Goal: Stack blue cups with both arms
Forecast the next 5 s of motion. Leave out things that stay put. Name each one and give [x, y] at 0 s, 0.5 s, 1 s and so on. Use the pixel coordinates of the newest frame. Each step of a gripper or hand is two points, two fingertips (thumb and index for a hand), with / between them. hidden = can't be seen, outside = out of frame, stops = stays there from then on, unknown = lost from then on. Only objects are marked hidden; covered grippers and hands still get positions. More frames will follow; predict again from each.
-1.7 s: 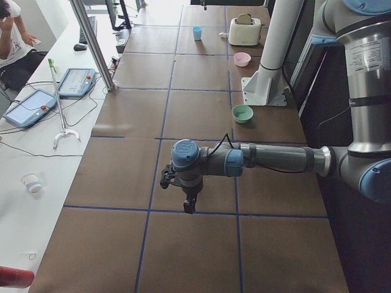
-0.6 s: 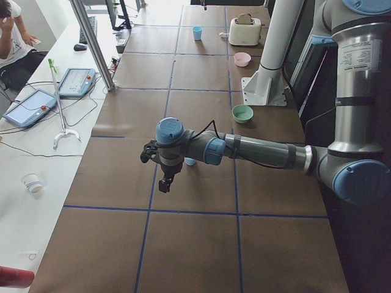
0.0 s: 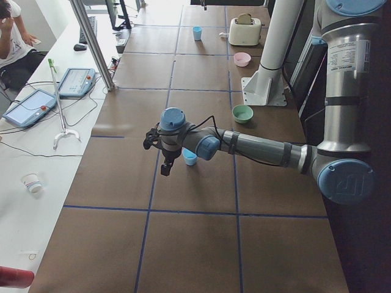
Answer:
light blue cup: [190, 157] [190, 157] [190, 157] [188, 149] [185, 133] [183, 115] [186, 92] [188, 84] stops
hand on the left: [2, 20]/[10, 17] [2, 20]/[11, 17] [2, 20]/[11, 17] [2, 20]/[11, 17] [2, 21]/[11, 17] [3, 21]/[11, 17] [3, 21]/[12, 18] [3, 21]/[12, 18] [17, 41]/[24, 40] [34, 67]/[39, 70] [37, 71]/[42, 74]
robot's left gripper: [167, 174]/[175, 157] [183, 170]/[186, 154] [189, 170]/[192, 155] [192, 167]/[193, 160] [190, 151]/[190, 151] [182, 117]/[183, 116] [186, 94]/[186, 94] [189, 87]/[189, 86] [190, 89]/[190, 85] [182, 96]/[184, 85] [157, 135]/[165, 121]

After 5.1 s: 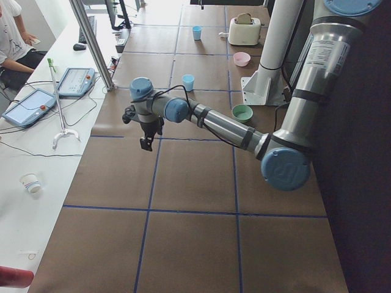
light blue cup: [197, 34] [197, 34] [197, 34] [197, 34] [197, 34] [191, 37] [185, 40] [182, 45] [185, 56] [187, 67] [188, 77]
hand on the left: [37, 70]/[42, 73] [37, 70]/[42, 74] [37, 71]/[42, 74] [37, 71]/[42, 74] [35, 69]/[40, 72] [24, 51]/[26, 51] [13, 32]/[11, 30] [6, 20]/[2, 17] stops
robot's left gripper: [152, 152]/[161, 137] [169, 200]/[176, 179] [174, 203]/[181, 181] [175, 203]/[182, 181] [175, 203]/[182, 181] [176, 204]/[182, 182] [173, 208]/[179, 187] [176, 208]/[180, 186] stops
robot's right gripper: [202, 10]/[199, 6] [199, 12]/[199, 8] [197, 19]/[196, 15] [194, 27]/[194, 22] [196, 32]/[196, 27] [196, 32]/[196, 31] [189, 33]/[189, 33] [182, 46]/[182, 46] [185, 61]/[185, 60] [189, 69]/[190, 69] [191, 72]/[193, 70]

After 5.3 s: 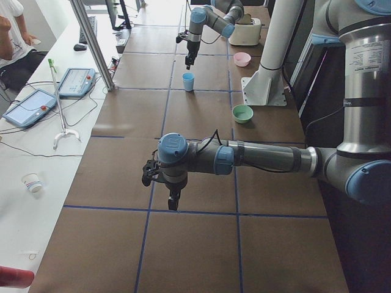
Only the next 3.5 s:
hand on the left: [6, 20]/[1, 17] [19, 34]/[17, 32] [31, 47]/[32, 47] [44, 60]/[48, 63] stops
robot's left gripper: [176, 206]/[180, 184] [177, 209]/[181, 187] [181, 211]/[184, 189] [185, 214]/[188, 192] [186, 214]/[189, 192] [187, 213]/[190, 192] stops
robot's right gripper: [189, 70]/[192, 66] [175, 49]/[178, 42] [180, 23]/[180, 18] [197, 12]/[195, 8] stops

